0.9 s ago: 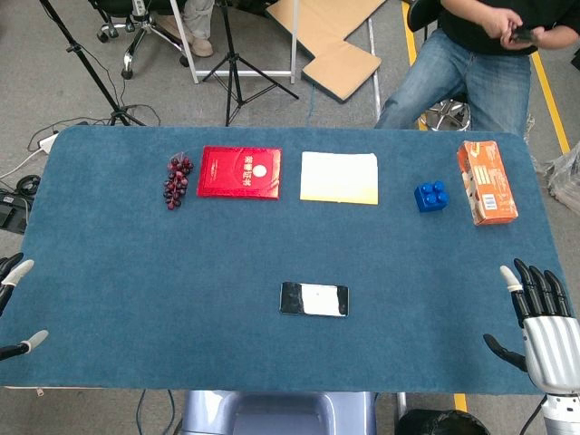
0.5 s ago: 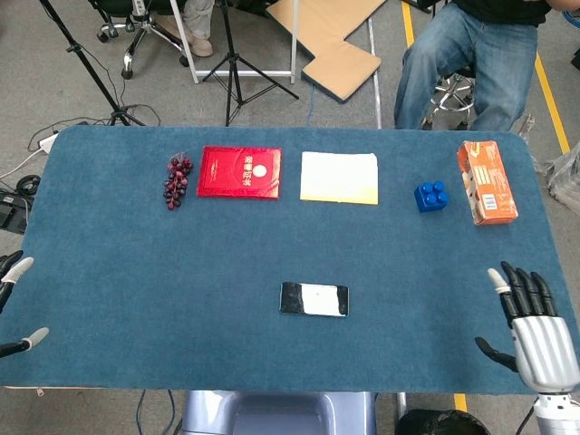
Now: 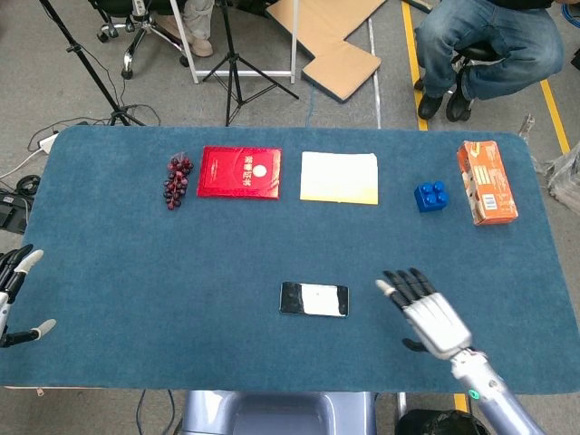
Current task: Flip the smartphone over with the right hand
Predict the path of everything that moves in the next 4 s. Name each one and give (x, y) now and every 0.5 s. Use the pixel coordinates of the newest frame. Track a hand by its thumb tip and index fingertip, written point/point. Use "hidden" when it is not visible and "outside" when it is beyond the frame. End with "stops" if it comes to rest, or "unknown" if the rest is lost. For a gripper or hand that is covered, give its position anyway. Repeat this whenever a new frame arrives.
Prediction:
light blue smartphone: (314, 299) (314, 299) (314, 299) (314, 299) (314, 296) (310, 304) (308, 314) (319, 299) (324, 288)
left robot hand: (54, 321)/(42, 252) (59, 318)/(49, 250) stops
right robot hand: (404, 341)/(378, 282) (335, 329)/(304, 287) (322, 320)/(292, 282) (318, 318)/(287, 283) (316, 316)/(288, 283) (310, 322)/(286, 292) (308, 325)/(292, 297) (328, 294)/(314, 271) (342, 268)/(326, 242)

